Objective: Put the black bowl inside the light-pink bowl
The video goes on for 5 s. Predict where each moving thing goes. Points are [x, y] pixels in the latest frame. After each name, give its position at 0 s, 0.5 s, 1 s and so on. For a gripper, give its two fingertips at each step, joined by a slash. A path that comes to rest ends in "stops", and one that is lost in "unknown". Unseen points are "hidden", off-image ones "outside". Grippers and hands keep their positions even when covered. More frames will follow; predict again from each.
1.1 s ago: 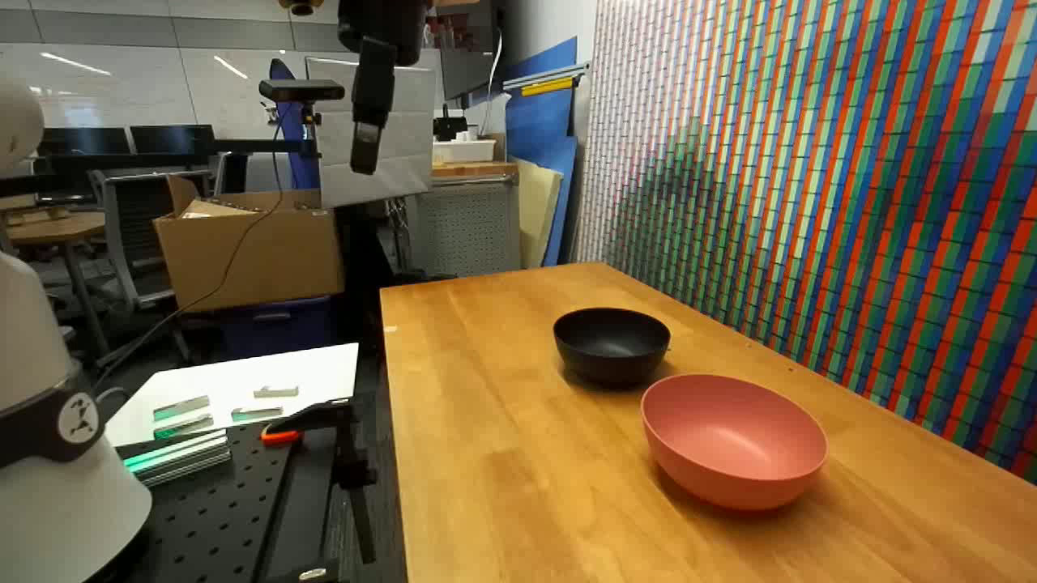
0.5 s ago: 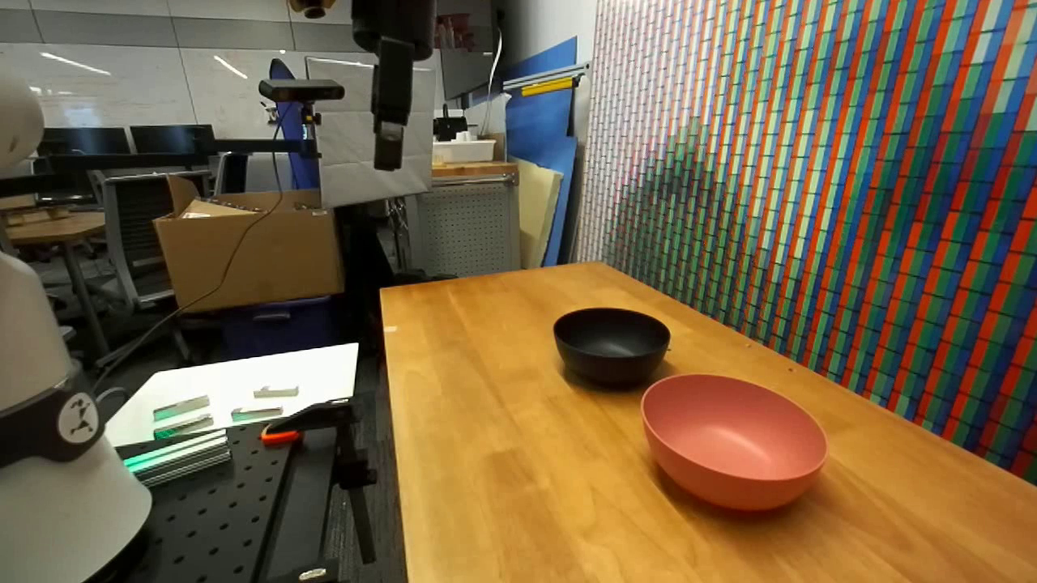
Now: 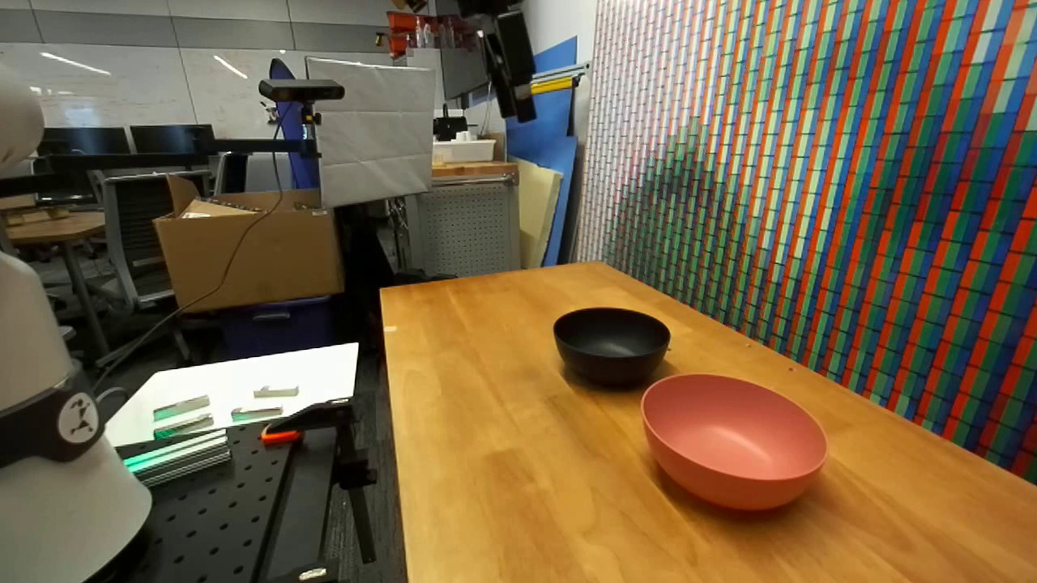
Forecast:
black bowl: [611, 347] [611, 347] [611, 347] [611, 347] [613, 347] [619, 343] [625, 330] [631, 315] [648, 254] [712, 283] [740, 332]
gripper: [529, 121]/[512, 118] [583, 198]/[561, 188] [600, 271]/[578, 258] [588, 306]/[567, 293] [589, 328]/[574, 317] [590, 330]/[588, 328] [599, 329]/[598, 328] [613, 290]/[612, 290] [631, 233]/[630, 232] [690, 253]/[689, 253] [714, 304]/[713, 303]

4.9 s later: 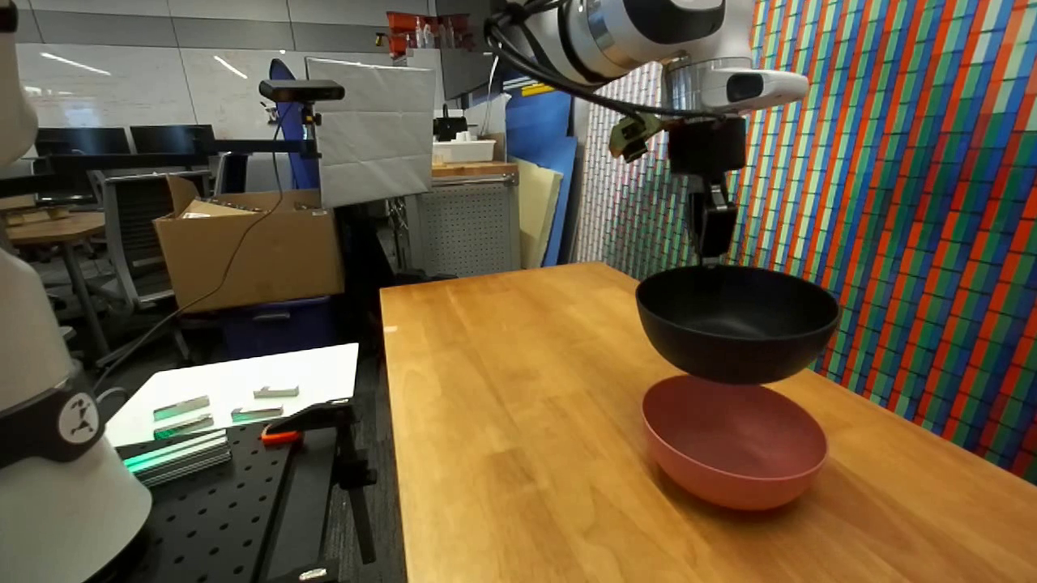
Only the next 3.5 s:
black bowl: [737, 322] [747, 361] [732, 421] stops
gripper: [712, 289]/[711, 288] [723, 317]/[722, 316] [731, 315]/[723, 305] [715, 288]/[702, 272] [651, 161]/[642, 159] [629, 59]/[598, 77] [663, 28]/[618, 55] [668, 29]/[622, 55]

